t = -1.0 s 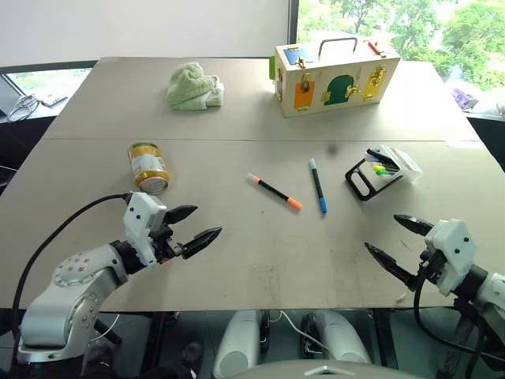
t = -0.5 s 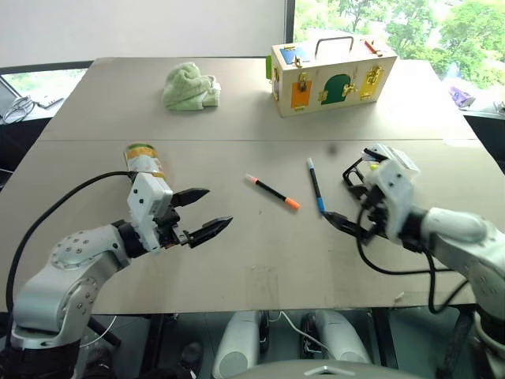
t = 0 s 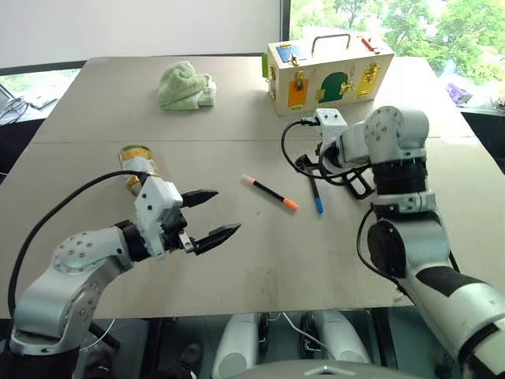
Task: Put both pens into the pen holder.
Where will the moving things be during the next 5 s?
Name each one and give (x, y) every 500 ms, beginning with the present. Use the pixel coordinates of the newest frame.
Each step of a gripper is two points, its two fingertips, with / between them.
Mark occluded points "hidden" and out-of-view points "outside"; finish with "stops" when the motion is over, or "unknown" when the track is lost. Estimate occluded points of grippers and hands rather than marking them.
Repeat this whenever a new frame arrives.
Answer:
black pen with blue cap: (315, 186) (315, 186) (317, 163) (359, 112) (358, 137) (347, 165) (336, 193) (311, 201) (302, 204) (302, 204) (312, 196)
left gripper: (219, 192)/(241, 224) (221, 197)/(241, 233) (221, 195)/(243, 229) (240, 185)/(260, 221) (245, 181)/(263, 216) (245, 180)/(263, 214) (246, 179)/(263, 212) (241, 186)/(256, 220) (238, 196)/(256, 227) (235, 202)/(256, 233) (235, 197)/(256, 229)
right gripper: (322, 158)/(296, 162) (314, 164)/(301, 164) (312, 147)/(307, 150) (353, 94)/(348, 100) (356, 120)/(348, 129) (370, 130)/(353, 153) (385, 140)/(357, 176) (331, 172)/(305, 188) (309, 171)/(295, 182) (297, 184)/(290, 187) (301, 181)/(297, 183)

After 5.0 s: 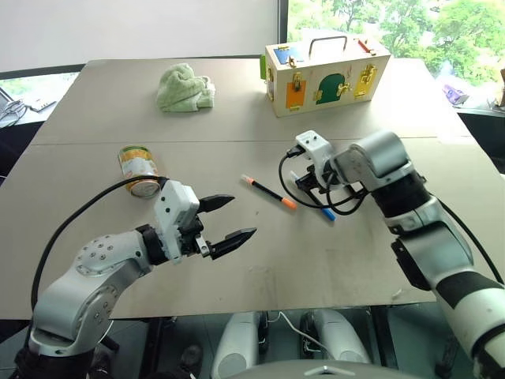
black pen with blue cap: (312, 196) (359, 111) (361, 131) (375, 146) (384, 167) (384, 167) (384, 167) hidden hidden hidden hidden
black pen with orange cap: (271, 192) (271, 192) (271, 192) (271, 192) (272, 192) (278, 191) (276, 191) (286, 165) (288, 170) (289, 177) (359, 138)
left gripper: (235, 197)/(256, 229) (244, 182)/(264, 213) (252, 184)/(268, 221) (250, 185)/(267, 221) (256, 181)/(269, 214) (283, 178)/(282, 208) (284, 187)/(283, 196) (292, 160)/(294, 164) (294, 162)/(297, 167) (295, 169)/(298, 174) (279, 163)/(291, 184)
right gripper: (301, 181)/(297, 183) (353, 97)/(349, 102) (353, 118)/(349, 123) (370, 129)/(359, 141) (391, 145)/(359, 179) (363, 216)/(341, 253) (368, 191)/(332, 212) (353, 154)/(318, 163) (320, 152)/(295, 156) (303, 157)/(291, 160) (363, 124)/(354, 128)

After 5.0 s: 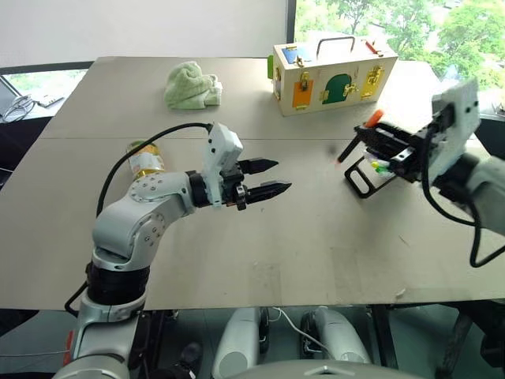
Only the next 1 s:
black pen with orange cap: (359, 138) (389, 140) (388, 160)
left gripper: (279, 163)/(291, 184) (289, 171)/(301, 193) (288, 170)/(301, 192)
right gripper: (363, 124)/(354, 128) (392, 122)/(383, 129) (402, 147)/(374, 168)

